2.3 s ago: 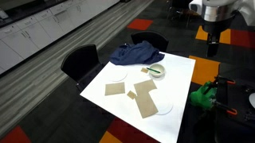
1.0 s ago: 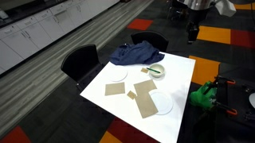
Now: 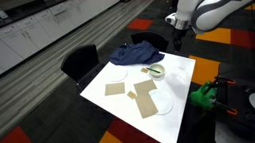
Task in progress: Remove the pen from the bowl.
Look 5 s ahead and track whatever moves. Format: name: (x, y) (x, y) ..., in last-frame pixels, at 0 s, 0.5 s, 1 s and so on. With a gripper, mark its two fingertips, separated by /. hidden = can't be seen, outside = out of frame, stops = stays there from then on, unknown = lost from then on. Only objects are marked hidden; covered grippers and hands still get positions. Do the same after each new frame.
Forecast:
green pen: (153, 70) (153, 70) (153, 70) (153, 70) (153, 70) (153, 70) (153, 70) (153, 70) (152, 68) (152, 67) (150, 63)
gripper: (173, 44)/(174, 53) (169, 50)/(170, 59) (169, 52)/(169, 61) (166, 53)/(166, 62) (164, 57)/(165, 66) (160, 62)/(161, 67) (156, 65)/(157, 70) (152, 67)/(153, 72) (152, 69)/(153, 71) (151, 67)/(151, 68) (149, 62)/(149, 63)

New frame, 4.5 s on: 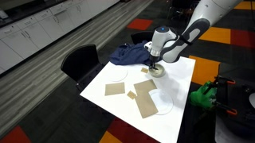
green pen: (152, 67) (150, 63) (148, 68) (143, 75) (143, 80) (143, 85) (142, 85) (140, 82) (140, 81) (140, 80) (143, 79)
gripper: (151, 67)/(151, 68) (149, 62)/(149, 63) (146, 67)/(146, 69) (143, 75)/(142, 76) (144, 80)/(143, 82) (143, 83)/(142, 85) (142, 83)/(141, 84) (140, 80)/(138, 81) (139, 77)/(138, 78) (139, 77)/(138, 78) (140, 76)/(133, 79)

